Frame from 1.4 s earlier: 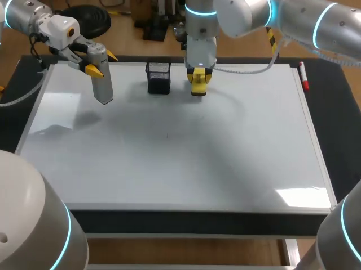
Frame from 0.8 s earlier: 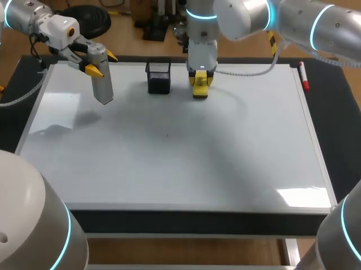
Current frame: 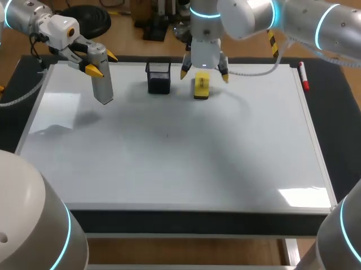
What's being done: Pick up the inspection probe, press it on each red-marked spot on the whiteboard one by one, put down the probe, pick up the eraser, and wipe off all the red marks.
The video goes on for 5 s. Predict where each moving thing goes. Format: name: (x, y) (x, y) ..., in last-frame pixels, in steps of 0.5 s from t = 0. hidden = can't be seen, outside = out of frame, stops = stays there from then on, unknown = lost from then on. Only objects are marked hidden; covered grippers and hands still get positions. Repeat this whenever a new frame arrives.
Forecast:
gray inspection probe: (100, 74) (100, 74) (100, 74) (100, 74) (100, 74) (100, 74) (105, 68) (117, 53) (132, 37) (144, 30) (153, 35)
robot's left gripper: (108, 65) (108, 65) (108, 65) (108, 65) (108, 65) (108, 65) (112, 57) (125, 42) (140, 23) (153, 18) (160, 21)
robot's right gripper: (204, 81) (213, 69) (225, 50) (230, 33) (230, 26) stops

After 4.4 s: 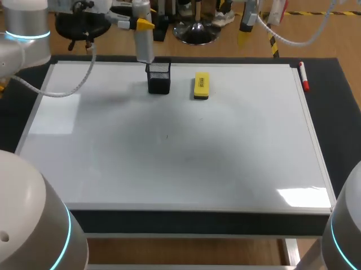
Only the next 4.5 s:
gray inspection probe: (143, 30) (152, 34) (155, 37) (156, 39) (156, 42) (157, 47) (157, 53) (158, 57) (158, 59) (158, 63)
robot's left gripper: (152, 17) (159, 20) (163, 24) (162, 25) (163, 28) (162, 34) (164, 39) (164, 44) stops

